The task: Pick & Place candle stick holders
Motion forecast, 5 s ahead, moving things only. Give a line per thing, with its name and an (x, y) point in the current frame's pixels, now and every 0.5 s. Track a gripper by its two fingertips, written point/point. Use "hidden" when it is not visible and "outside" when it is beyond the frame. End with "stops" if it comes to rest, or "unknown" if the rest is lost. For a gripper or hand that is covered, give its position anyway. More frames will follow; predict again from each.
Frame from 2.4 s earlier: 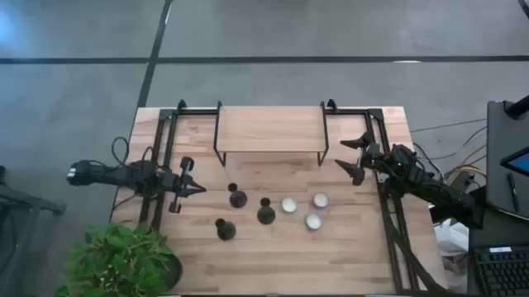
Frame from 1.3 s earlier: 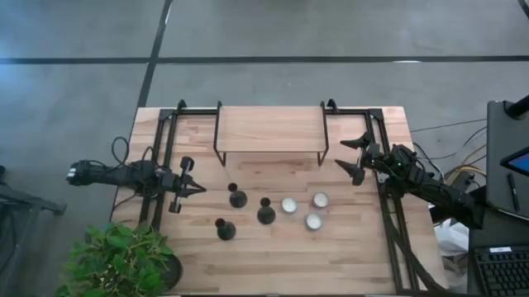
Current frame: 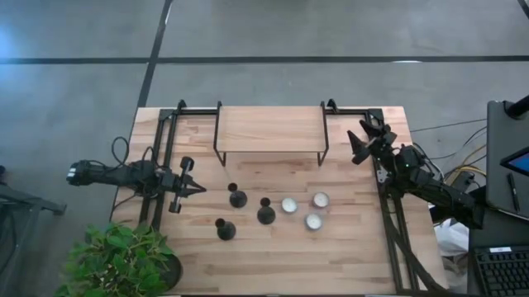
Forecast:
robot's left gripper: (206, 191)/(206, 191) (206, 191)/(206, 191) (206, 189)/(206, 189) (204, 183)/(204, 184) (190, 158)/(190, 158) (198, 163)/(198, 164) (214, 178)/(214, 184) (219, 188)/(218, 194) (225, 189)/(224, 196) (231, 191)/(231, 197) (236, 192)/(235, 198)
robot's right gripper: (348, 130)/(359, 120) (361, 123)/(360, 119) stops

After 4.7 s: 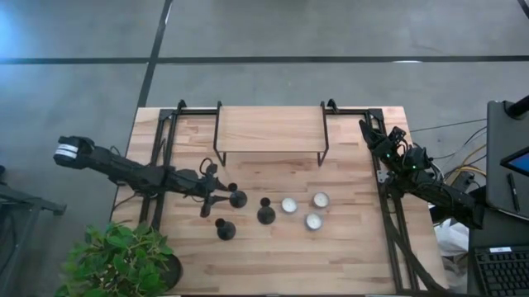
black candlestick holder: (237, 196) (237, 196) (237, 196) (238, 195) (240, 193) (246, 191) (250, 183) (252, 170) (257, 152) (264, 132) (270, 115)
robot's left gripper: (234, 192)/(233, 198) (238, 193)/(237, 199) (240, 193)/(240, 197) (240, 194)/(240, 194) (242, 191)/(242, 191) (248, 187)/(248, 188) (252, 178)/(251, 179) (254, 166)/(254, 166) (257, 144)/(257, 144) (270, 124)/(271, 125) (272, 109)/(272, 109)

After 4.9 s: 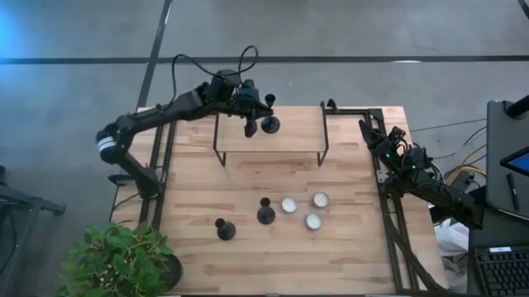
black candlestick holder: (270, 116) (270, 108) (269, 101) (269, 102) (269, 104) stops
robot's left gripper: (272, 110)/(272, 110) (272, 101)/(272, 101) (270, 95)/(270, 95) (271, 88)/(271, 89) (271, 97)/(271, 98) (273, 101)/(273, 101) (273, 103)/(273, 103) (273, 102)/(273, 104) (272, 98)/(273, 103) (270, 100)/(271, 106) (253, 102)/(254, 108)

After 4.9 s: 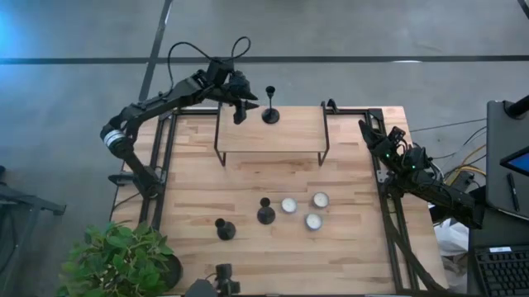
robot's left gripper: (257, 99)/(257, 105) (239, 116)/(239, 122) (238, 140)/(235, 145) (247, 162)/(244, 168) (250, 177)/(247, 184) (251, 191)/(248, 197) (261, 196)/(257, 202) (265, 207)/(261, 213) (267, 205)/(263, 211) stops

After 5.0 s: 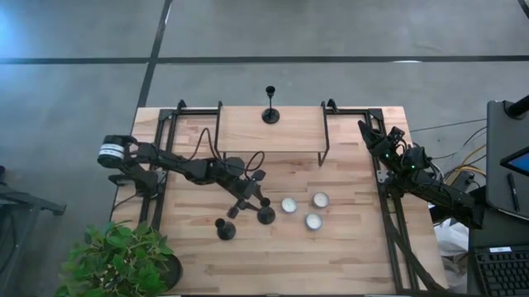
black candlestick holder: (265, 212) (265, 212) (265, 212) (267, 211) (268, 207) (261, 193) (252, 177) (246, 156) (241, 132) (239, 109) (241, 99)
robot's left gripper: (269, 206)/(265, 212) (270, 208)/(267, 212) (269, 209)/(269, 209) (270, 208)/(270, 208) (272, 204)/(272, 204) (264, 184)/(264, 184) (251, 166)/(251, 166) (244, 147)/(244, 147) (236, 116)/(236, 116) (238, 98)/(238, 98) (240, 90)/(240, 91)

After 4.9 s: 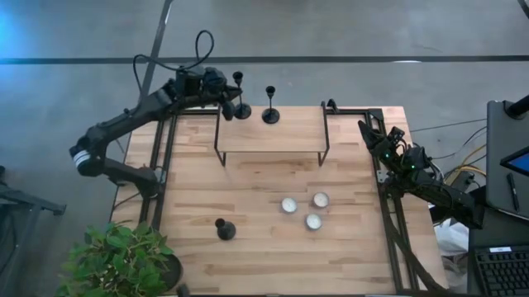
robot's left gripper: (240, 89)/(240, 89) (240, 90)/(240, 90) (239, 94)/(239, 94) (236, 95)/(236, 95) (236, 95)/(236, 95) (240, 96)/(240, 96) (240, 95)/(240, 96) (240, 95)/(240, 96) (240, 95)/(240, 97) (236, 96)/(239, 100) (218, 97)/(221, 103)

